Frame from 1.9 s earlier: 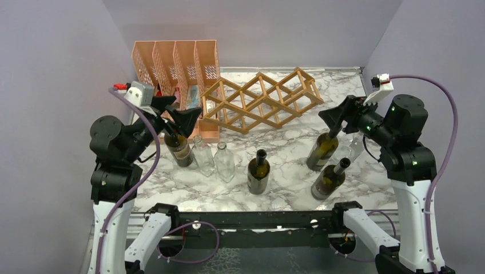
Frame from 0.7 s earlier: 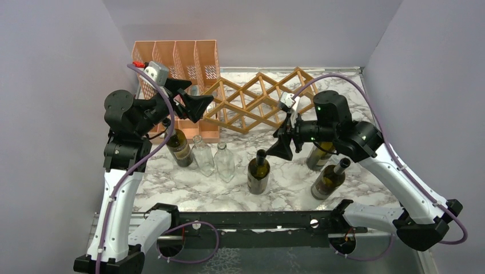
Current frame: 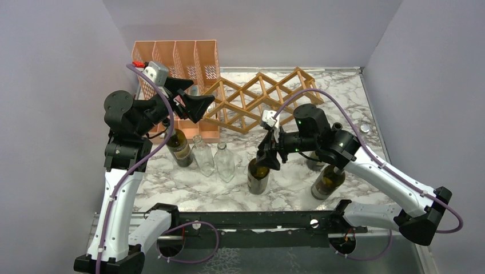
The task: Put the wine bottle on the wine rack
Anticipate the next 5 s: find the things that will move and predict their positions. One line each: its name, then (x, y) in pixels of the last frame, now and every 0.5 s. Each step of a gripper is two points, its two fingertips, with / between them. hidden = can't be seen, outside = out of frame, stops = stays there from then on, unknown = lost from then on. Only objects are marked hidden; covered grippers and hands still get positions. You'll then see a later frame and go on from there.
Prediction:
dark wine bottle with black neck: (258, 174) (258, 174) (266, 159) (274, 142) (276, 130) (274, 125) (270, 122) (267, 117) (265, 112) (262, 106) (261, 105)
robot's left gripper: (193, 80)/(213, 95) (201, 84)/(218, 101) (231, 99)/(241, 116) (250, 110)/(258, 129) (272, 117)/(277, 138) (278, 113)/(283, 136) (278, 118)/(282, 138) (273, 106)/(276, 129) (278, 97)/(275, 115) (278, 99)/(272, 113) (278, 99)/(272, 113)
robot's right gripper: (255, 164)/(257, 149) (253, 159)/(254, 152) (261, 143)/(264, 136) (278, 114)/(284, 109) (281, 92)/(288, 89) (271, 94)/(277, 89) (269, 103)/(281, 91) (296, 118)/(310, 102) (288, 130)/(301, 119) (274, 143)/(288, 134) (271, 144)/(279, 139)

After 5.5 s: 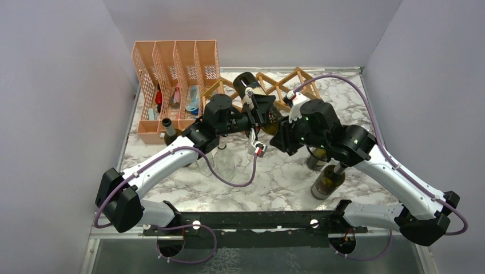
dark wine bottle with black neck: (260, 105) (267, 101) (274, 102) (261, 126) (260, 134) (258, 142) (256, 138) (253, 131) (251, 125) (249, 120) (247, 115)
robot's left gripper: (276, 99)/(270, 112) (278, 92)/(272, 108) (252, 76)/(261, 101) (233, 69)/(257, 91) (230, 84)/(253, 97) (216, 93)/(235, 96) (222, 100)/(238, 103) (222, 100)/(237, 103) (225, 101)/(239, 104) (223, 99)/(238, 102) (221, 94)/(236, 97)
robot's right gripper: (272, 141)/(277, 138) (278, 135)/(284, 133) (282, 139)/(288, 136) (276, 163)/(281, 160) (277, 176)/(281, 173) (272, 172)/(278, 170) (266, 164)/(271, 162) (264, 158)/(270, 157) (256, 152)/(262, 151) (253, 144)/(259, 143) (249, 137)/(256, 136)

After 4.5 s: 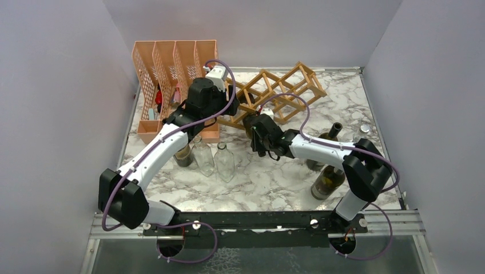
wine bottle with silver neck: (329, 181) (329, 181) (329, 181) (329, 181) (329, 181) (329, 181) (329, 181) (329, 181) (327, 179) (313, 169) (293, 156)
robot's left gripper: (223, 99)/(238, 102) (221, 94)/(236, 97) (218, 92)/(235, 97) (210, 86)/(231, 92) (211, 92)/(231, 102) (216, 94)/(235, 105) (223, 93)/(240, 104) (223, 92)/(240, 103) (227, 92)/(243, 104) (256, 107)/(269, 124) (276, 132)/(284, 153)
robot's right gripper: (253, 144)/(259, 143) (250, 137)/(256, 136) (242, 129)/(257, 127) (255, 116)/(271, 113) (307, 118)/(327, 117) (335, 134)/(354, 136) (336, 142)/(349, 144) (333, 145)/(343, 148) (332, 146)/(339, 147) (313, 137)/(320, 136) (294, 120)/(299, 119)

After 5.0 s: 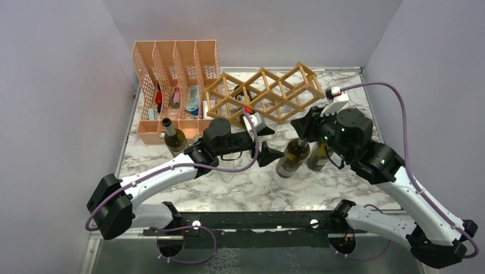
wine bottle with silver neck: (293, 156) (286, 147) (286, 144) (284, 138) (280, 125) (277, 120) (277, 121) (277, 121) (277, 122) (283, 119) (292, 118)
robot's left gripper: (276, 132)/(284, 153) (285, 133)/(294, 154) (288, 132)/(296, 152) (286, 127)/(293, 147) (287, 115)/(289, 135) (289, 113)/(285, 128) (293, 118)/(287, 131) (293, 121)/(286, 134) (293, 121)/(286, 134) (293, 116)/(287, 133) (278, 103)/(285, 129)
robot's right gripper: (293, 120)/(299, 119) (286, 108)/(292, 107) (284, 108)/(290, 107) (294, 111)/(307, 107) (307, 126)/(321, 121) (300, 140)/(314, 135) (291, 149)/(301, 146) (287, 154)/(293, 152) (288, 153)/(294, 151) (292, 151)/(298, 149) (300, 147)/(306, 146)

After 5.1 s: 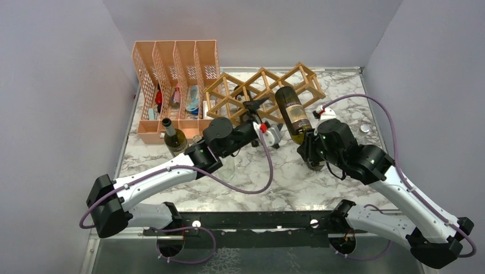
wine bottle with silver neck: (294, 117) (290, 127) (288, 134) (289, 135) (288, 131) (287, 126) (285, 119) (282, 113) (280, 111) (279, 108) (277, 103)
robot's left gripper: (269, 97)/(282, 123) (242, 92)/(265, 110) (236, 101)/(259, 118) (235, 102)/(259, 119) (235, 104)/(258, 120) (234, 105)/(257, 121) stops
robot's right gripper: (299, 149)/(306, 147) (297, 156)/(304, 155) (295, 161)/(302, 160) (293, 159)/(300, 158) (289, 154)/(295, 154) (287, 149)/(293, 149) (286, 142)/(291, 142) (284, 136)/(290, 135) (285, 135)/(291, 133) (283, 127)/(288, 125) (282, 122)/(287, 120)

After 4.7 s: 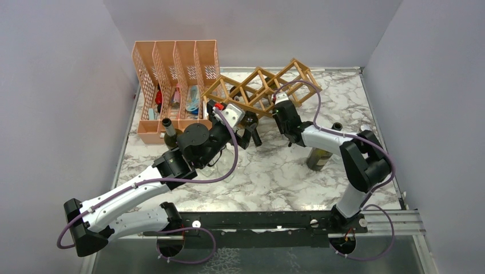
olive green wine bottle: (323, 149) (323, 149) (323, 149) (323, 149) (323, 149) (323, 149) (323, 149) (318, 148) (312, 147) (308, 137) (309, 134)
robot's left gripper: (232, 106)/(255, 123) (232, 106)/(255, 123) (232, 107)/(255, 123) (232, 106)/(255, 123) (231, 106)/(255, 123) (236, 108)/(258, 126) (243, 109)/(264, 128) (257, 111)/(275, 131) (281, 126)/(295, 146) (295, 133)/(308, 154) (295, 125)/(311, 145)
robot's right gripper: (282, 124)/(288, 122) (280, 121)/(288, 117) (277, 114)/(291, 109) (281, 111)/(296, 107) (300, 100)/(317, 98) (325, 110)/(343, 113) (330, 124)/(337, 126) (326, 126)/(333, 126) (322, 120)/(329, 119) (319, 109)/(326, 109) (326, 105)/(333, 106)

